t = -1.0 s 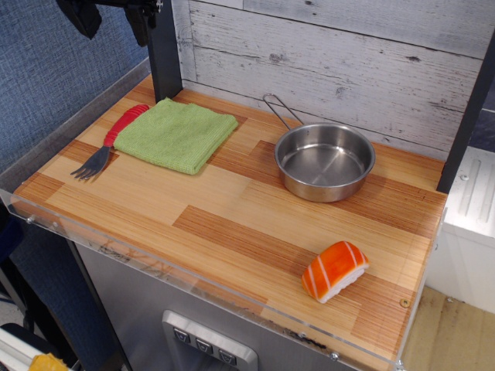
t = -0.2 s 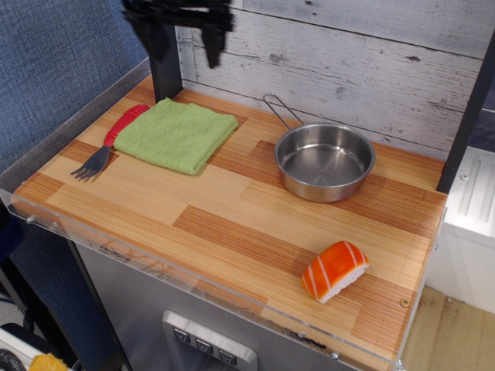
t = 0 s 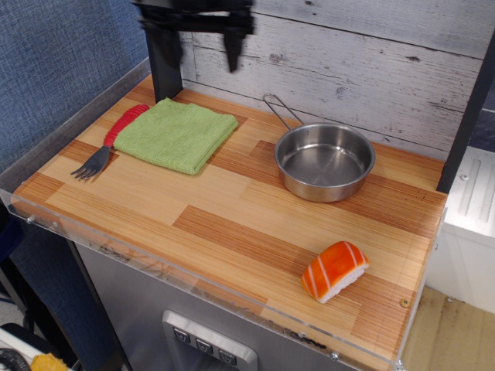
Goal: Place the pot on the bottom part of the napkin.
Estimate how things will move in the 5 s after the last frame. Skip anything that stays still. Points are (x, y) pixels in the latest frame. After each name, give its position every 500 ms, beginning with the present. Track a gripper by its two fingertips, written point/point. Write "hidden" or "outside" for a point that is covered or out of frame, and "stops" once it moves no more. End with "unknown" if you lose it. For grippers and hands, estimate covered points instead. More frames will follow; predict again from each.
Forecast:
steel pot with wire handle: (323, 160) (323, 160) (323, 160) (323, 160) (323, 160) (322, 164) (323, 169) (330, 178) (303, 132) (227, 105) (171, 89)
black robot gripper: (173, 68)/(233, 72) (229, 106)/(290, 99) (238, 142)/(295, 138) (239, 167)/(295, 164) (241, 186)/(296, 184) (265, 189)/(290, 186) (268, 188)/(282, 185) (274, 180)/(285, 182) (244, 134)/(258, 138) (172, 106)/(186, 111) (118, 89)/(131, 94)

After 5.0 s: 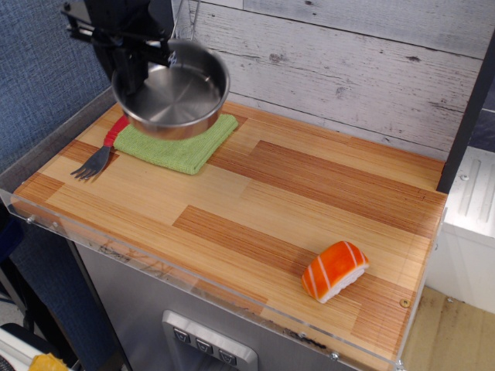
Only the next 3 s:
steel pot with wire handle: (171, 89) (151, 126) (144, 158) (150, 168) (152, 175) stops
black robot gripper: (118, 89)/(131, 94) (101, 125)/(113, 131) (97, 153)/(108, 159) (104, 165)/(117, 172) (108, 173)/(121, 180) (110, 159)/(136, 172) (113, 145)/(150, 164)

